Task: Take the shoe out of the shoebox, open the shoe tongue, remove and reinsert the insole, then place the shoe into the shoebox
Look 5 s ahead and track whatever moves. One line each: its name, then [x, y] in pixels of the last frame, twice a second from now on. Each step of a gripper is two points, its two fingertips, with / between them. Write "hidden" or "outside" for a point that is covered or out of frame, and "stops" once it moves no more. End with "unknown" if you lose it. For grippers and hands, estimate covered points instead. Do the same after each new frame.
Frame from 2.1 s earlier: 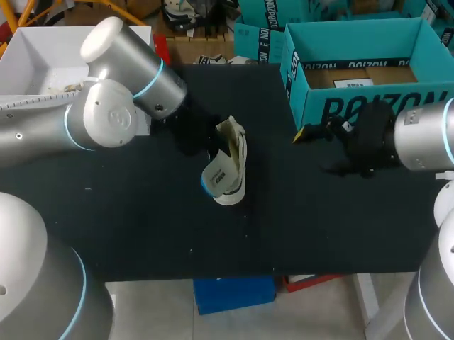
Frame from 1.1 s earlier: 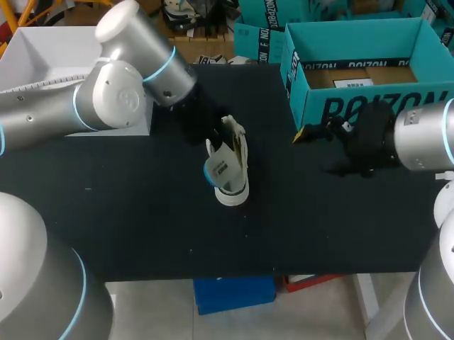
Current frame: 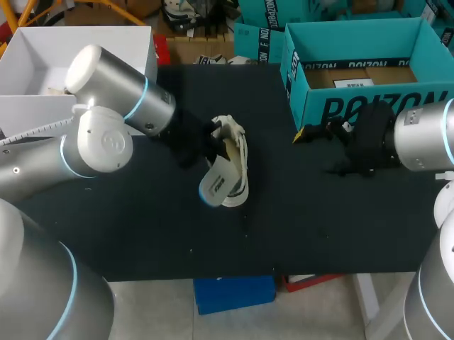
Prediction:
blue-edged insole: [222, 174] [225, 169] [225, 170] [226, 172] [228, 172] [229, 172] [231, 170] [233, 169] [234, 168] [234, 165] [235, 160]
robot's left gripper: [232, 155]/[231, 156] [236, 147]/[234, 148] [236, 145]/[232, 148] [250, 136]/[230, 152] [248, 144]/[225, 162] [232, 161]/[223, 167] [229, 161]/[229, 162] [232, 158]/[232, 158] [232, 161]/[232, 161] [228, 158]/[228, 158] [231, 152]/[231, 152]

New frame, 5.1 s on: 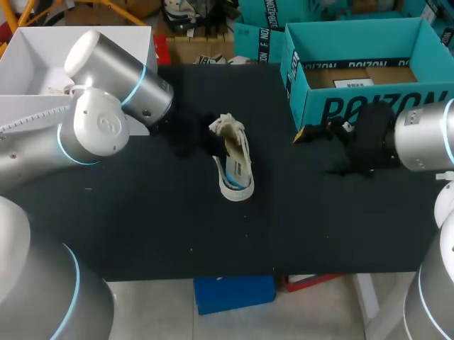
robot's left gripper: [231, 151]/[231, 151] [230, 150]/[230, 150] [233, 152]/[233, 153] [236, 157]/[236, 157] [230, 159]/[230, 159] [229, 152]/[229, 152] [222, 150]/[222, 150] [223, 148]/[222, 148] [237, 142]/[227, 151] [243, 153]/[229, 167] [234, 164]/[232, 166]

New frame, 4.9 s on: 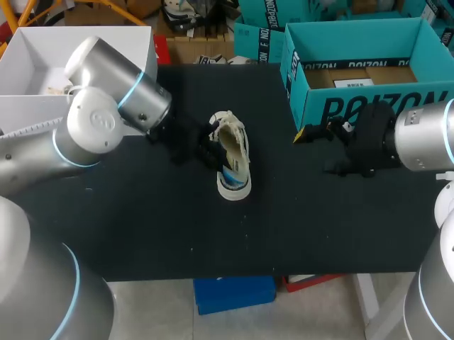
blue-edged insole: [233, 156] [233, 155] [233, 150] [238, 144] [238, 145] [238, 144] [238, 144] [234, 152] stops
robot's left gripper: [234, 164]/[232, 166] [233, 165]/[231, 167] [230, 159]/[228, 160] [241, 149]/[239, 150] [236, 153]/[234, 155] [237, 151]/[235, 153] [251, 142]/[238, 152] [253, 129]/[229, 150] [239, 141]/[227, 148] [233, 150]/[233, 150] [235, 162]/[235, 162]

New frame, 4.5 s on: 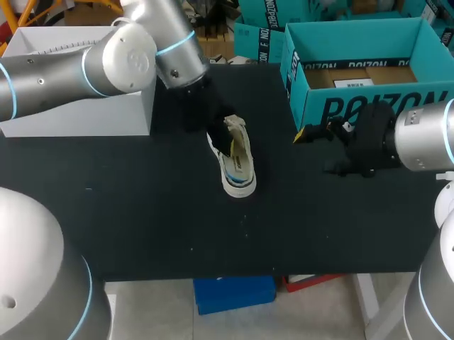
robot's left gripper: [233, 150]/[233, 150] [235, 162]/[235, 162] [233, 167]/[233, 167] [238, 171]/[238, 171] [245, 163]/[245, 163] [244, 146]/[221, 153] [242, 139]/[207, 149] [237, 143]/[202, 151] [235, 142]/[201, 149] [232, 147]/[199, 153] [232, 147]/[200, 155]

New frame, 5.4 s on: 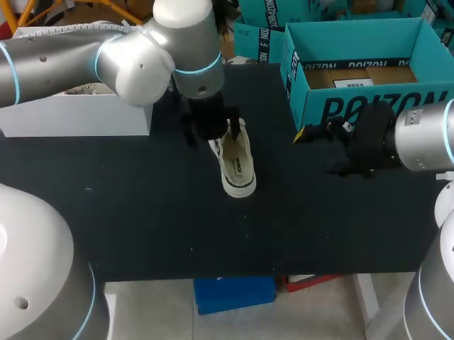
robot's left gripper: [235, 136]/[202, 144] [219, 118]/[199, 125] [221, 115]/[220, 116] [230, 124]/[230, 124] [229, 125]/[229, 125] [234, 124]/[234, 124] [236, 135]/[236, 135] [229, 121]/[227, 122] [225, 121]/[206, 128] [226, 131]/[206, 138] [223, 142]/[205, 147]

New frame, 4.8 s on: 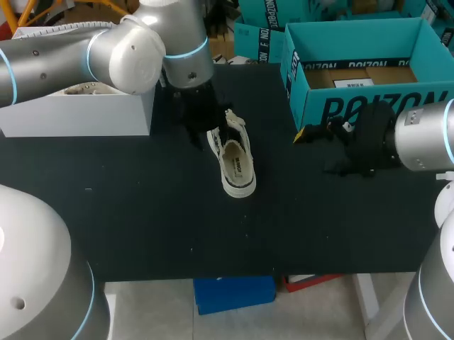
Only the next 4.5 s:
cream canvas shoe: [232, 153] [232, 153] [232, 153] [233, 151] [235, 147] [237, 143] [233, 102] [218, 45] [159, 33] [106, 36]
blue-edged insole: [234, 155] [234, 155] [234, 155] [235, 153] [236, 150] [237, 147] [234, 106] [220, 49] hidden hidden
robot's left gripper: [225, 138]/[207, 145] [227, 146]/[208, 152] [229, 152]/[211, 157] [229, 152]/[213, 157] [225, 154]/[223, 155] [226, 147]/[224, 147] [222, 103]/[220, 103] [209, 41]/[207, 42] [151, 28]/[149, 29] [95, 42]/[94, 44]

